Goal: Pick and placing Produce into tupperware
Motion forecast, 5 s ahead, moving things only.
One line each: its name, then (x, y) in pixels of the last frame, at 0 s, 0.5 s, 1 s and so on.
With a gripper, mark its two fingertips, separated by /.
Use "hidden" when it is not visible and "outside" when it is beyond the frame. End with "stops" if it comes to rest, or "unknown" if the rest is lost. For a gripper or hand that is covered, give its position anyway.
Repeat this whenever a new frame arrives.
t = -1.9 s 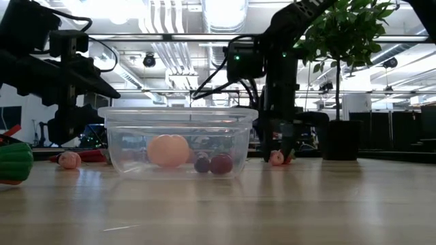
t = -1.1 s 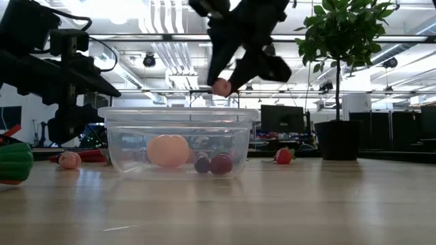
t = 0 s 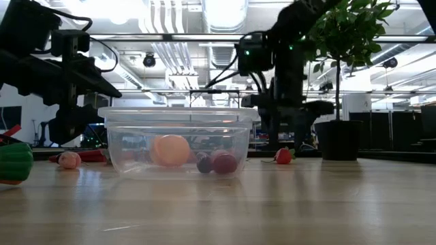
red strawberry: (285, 156) (285, 156) (283, 156) (274, 145) (241, 89) (180, 107) (143, 158) stops
red cherry: (278, 158) (277, 158) (273, 158) (269, 158) stops
robot's right gripper: (273, 149)/(294, 150) (276, 163)/(296, 165) (273, 161)/(286, 162) (273, 160)/(283, 161) (238, 75)/(248, 85) (196, 66)/(210, 85) (251, 95)/(270, 96) (260, 138)/(278, 139) (261, 152)/(279, 153) (262, 156)/(280, 157) (258, 165)/(276, 167)

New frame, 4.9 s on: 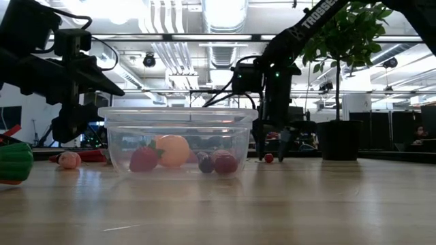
red cherry: (269, 158) (270, 158) (272, 158) (269, 154) (265, 149) (244, 121) (203, 93) (194, 161) stops
robot's right gripper: (259, 164)/(277, 165) (256, 157)/(274, 158) (260, 159)/(278, 159) (266, 159)/(274, 159) (267, 160)/(271, 160) (245, 104)/(248, 106) (204, 72)/(213, 83) (225, 92)/(242, 100) (235, 129)/(248, 131) (232, 149)/(245, 149) (233, 159)/(245, 158)

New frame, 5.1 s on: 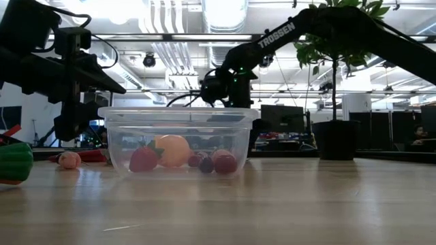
red cherry: (195, 161) (195, 161) (186, 161) (171, 161) (163, 161) (167, 161) (170, 161) stops
leafy red strawberry: hidden hidden hidden hidden hidden hidden hidden hidden hidden (217, 154) (218, 142)
robot's right gripper: (233, 158)/(245, 158) (236, 158)/(241, 158) (225, 128)/(230, 129) (205, 63)/(210, 74) (225, 89)/(239, 93) (237, 115)/(243, 115) (236, 138)/(237, 136) (240, 152)/(238, 149) (236, 158)/(236, 154) (237, 161)/(237, 158) (225, 134)/(226, 133)

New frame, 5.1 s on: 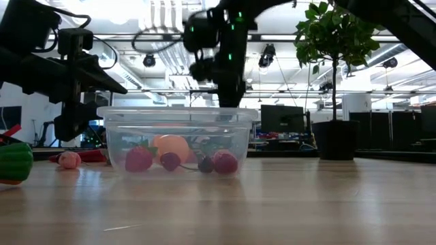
leafy red strawberry: (218, 140) (204, 83) (199, 155) stops
red strawberry: hidden hidden hidden hidden hidden hidden hidden (201, 111) (195, 144) (151, 157) (150, 157)
peeled orange: (170, 151) (169, 151) (167, 151) (168, 151) (168, 151) (168, 151) (168, 151) (166, 150) (159, 148) stops
robot's right gripper: (223, 123)/(225, 123) (212, 66)/(214, 77) (207, 77)/(220, 88) (214, 127)/(227, 130) (207, 149)/(216, 149) (205, 157)/(214, 156) (205, 153)/(211, 154) (197, 81)/(201, 88) (194, 98)/(203, 104) (204, 125)/(218, 129) (198, 145)/(212, 147)

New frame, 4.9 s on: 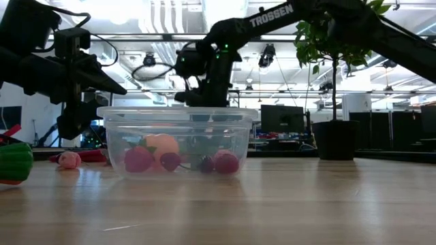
small red berry: hidden hidden hidden hidden (206, 120) (206, 136) (223, 146) (228, 148) stops
robot's left gripper: (123, 114)/(125, 94) (123, 114)/(125, 94) (123, 114)/(125, 95) (123, 114)/(125, 94) (123, 114)/(125, 94) (123, 114)/(125, 94) (130, 95)/(131, 73) (131, 99)/(132, 77) (131, 98)/(132, 75) (130, 100)/(132, 78) (132, 102)/(134, 81)
robot's right gripper: (198, 141)/(211, 144) (197, 152)/(211, 154) (197, 154)/(208, 156) (199, 155)/(204, 156) (204, 115)/(207, 116) (202, 92)/(208, 98) (180, 59)/(195, 75) outside outside outside (321, 8)/(312, 38)

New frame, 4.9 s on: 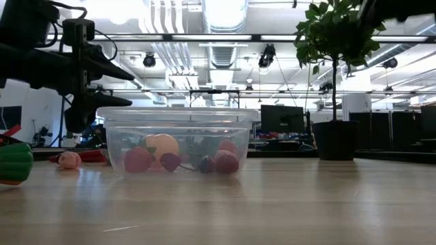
green ribbed toy vegetable: (14, 163) (14, 163) (14, 163) (14, 163) (14, 163) (14, 163) (14, 163) (10, 163) (2, 156) hidden hidden
robot's left gripper: (131, 102)/(133, 80) (132, 102)/(135, 81) (133, 96)/(136, 74) (132, 68)/(127, 50) (33, 71)/(39, 53) outside outside outside outside outside outside
robot's right gripper: outside/(313, 27) (336, 1)/(319, 34) (337, 41)/(325, 70) (340, 78)/(332, 103) stops

